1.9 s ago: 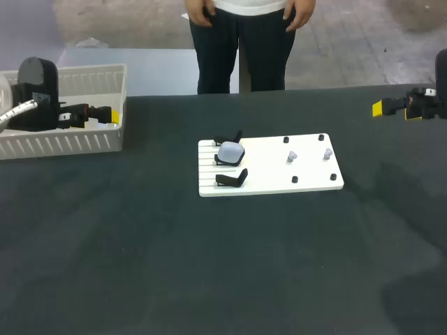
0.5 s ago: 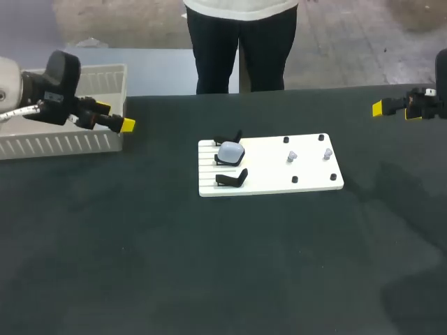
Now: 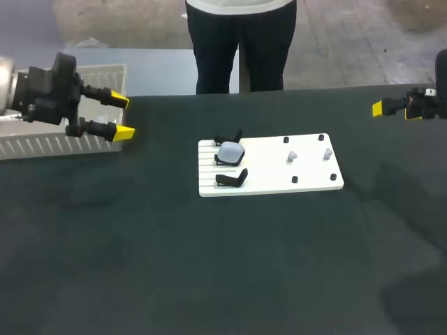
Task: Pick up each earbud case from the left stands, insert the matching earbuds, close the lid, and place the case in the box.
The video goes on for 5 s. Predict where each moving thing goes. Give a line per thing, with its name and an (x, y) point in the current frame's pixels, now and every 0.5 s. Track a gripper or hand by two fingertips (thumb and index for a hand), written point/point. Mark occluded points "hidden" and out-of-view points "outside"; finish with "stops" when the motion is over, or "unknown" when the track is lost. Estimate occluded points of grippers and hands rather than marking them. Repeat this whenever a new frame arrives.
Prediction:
robot's left gripper: (128, 104)/(132, 132) (129, 105)/(128, 134) (159, 122)/(162, 150) (189, 127)/(191, 156) (207, 135)/(207, 162) (217, 140)/(218, 162) (223, 145)/(225, 160) (230, 148)/(231, 161) (233, 149)/(234, 161) stops

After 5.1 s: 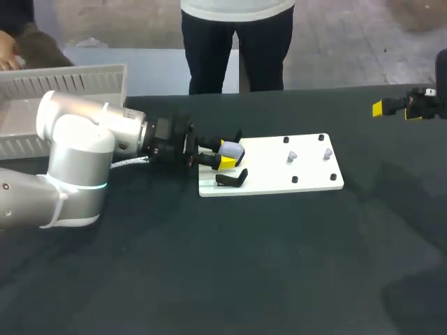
lavender earbud case: (230, 152) (230, 151) (230, 150) (234, 133) (237, 115) (250, 113) (262, 112) (263, 109) (251, 109) (248, 108) (246, 108)
hand of person in dark shirt on the left: (20, 56)/(18, 69) (30, 64)/(20, 72) (17, 60)/(6, 70) (28, 49)/(19, 60) (38, 38)/(31, 50) (38, 39)/(30, 50) (37, 39)/(29, 50) (38, 39)/(30, 50) (36, 41)/(29, 52) (29, 48)/(22, 59) (39, 51)/(32, 59)
robot's left gripper: (235, 152)/(235, 162) (236, 154)/(236, 162) (235, 154)/(235, 160) (230, 133)/(229, 140) (245, 116)/(244, 124) (272, 111)/(272, 119) (276, 113)/(275, 122) (270, 112)/(269, 120) (260, 112)/(260, 120) (255, 109)/(256, 118) (252, 110)/(253, 119)
robot's right gripper: (376, 113)/(406, 115) (376, 113)/(406, 115) (376, 113)/(406, 115) (376, 113)/(406, 115) (335, 118)/(365, 117) (293, 127)/(322, 123) (278, 119)/(306, 116) (284, 112)/(311, 107) (311, 125)/(342, 120) (327, 148)/(363, 139) (326, 153)/(364, 141)

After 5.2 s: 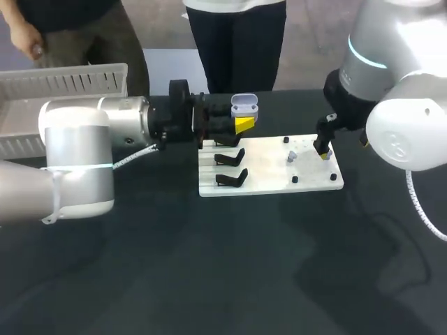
lavender earbud: (328, 153) (328, 153) (328, 153) (328, 153) (329, 153) (329, 152) (328, 148) (318, 125) (307, 109) (305, 103) (297, 99)
hand of person in dark shirt on the left: (43, 52)/(36, 59) (48, 51)/(40, 60) (50, 52)/(41, 61) (51, 52)/(42, 61) (53, 52)/(45, 62) (55, 53)/(48, 63) (57, 53)/(51, 64) (61, 55)/(52, 65) (65, 57)/(52, 65) stops
robot's right gripper: (325, 157)/(363, 144) (320, 161)/(354, 149) (320, 160)/(343, 149) (323, 160)/(340, 152) (324, 160)/(338, 153) (328, 158)/(334, 155) (326, 148)/(332, 145) (311, 122)/(318, 119) (303, 109)/(311, 105) (305, 107)/(313, 104) (286, 101)/(295, 101)

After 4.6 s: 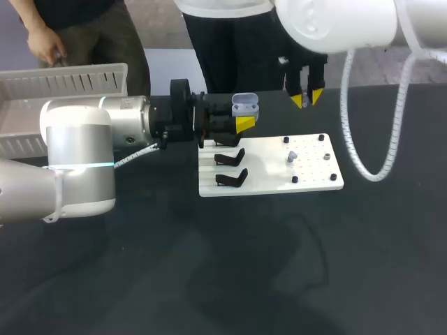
lavender earbud: (305, 101) (295, 99) (285, 96) (275, 97) (261, 95) (253, 94) (250, 97) (249, 98) (250, 100) stops
robot's right gripper: (302, 103)/(311, 100) (283, 100)/(292, 101) (281, 97)/(289, 100) (275, 103)/(283, 107) (257, 95)/(265, 98) (251, 94)/(259, 97) (248, 98)/(257, 100) (248, 101)/(256, 102) (248, 103)/(256, 104) (249, 103)/(257, 105) (249, 106)/(257, 108)

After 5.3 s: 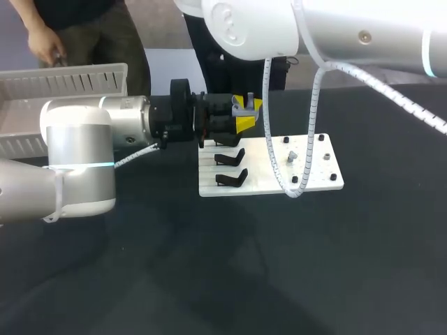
robot's right gripper: (249, 106)/(257, 108) (226, 97)/(268, 103) (245, 121)/(294, 129) (277, 139)/(323, 153) (281, 153)/(322, 168) (278, 153)/(318, 168) (275, 154)/(314, 166) (285, 155)/(308, 163) (287, 157)/(302, 163) (288, 158)/(298, 162) (290, 158)/(297, 160)

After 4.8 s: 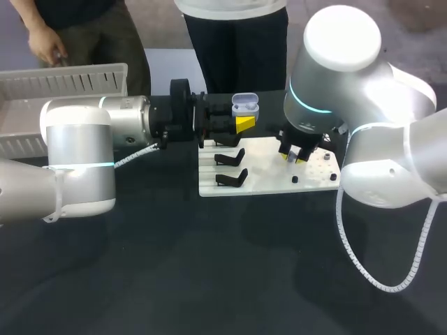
lavender earbud: (292, 156) (292, 156) (299, 153) (293, 153) (269, 137) (257, 129) (250, 124) (244, 108) (244, 105) stops
robot's right gripper: (289, 158)/(298, 161) (290, 157)/(297, 159) (297, 153)/(304, 155) (290, 156)/(299, 155) (263, 137)/(270, 133) (249, 130)/(257, 127) (244, 125)/(252, 121) (239, 105)/(247, 102) stops

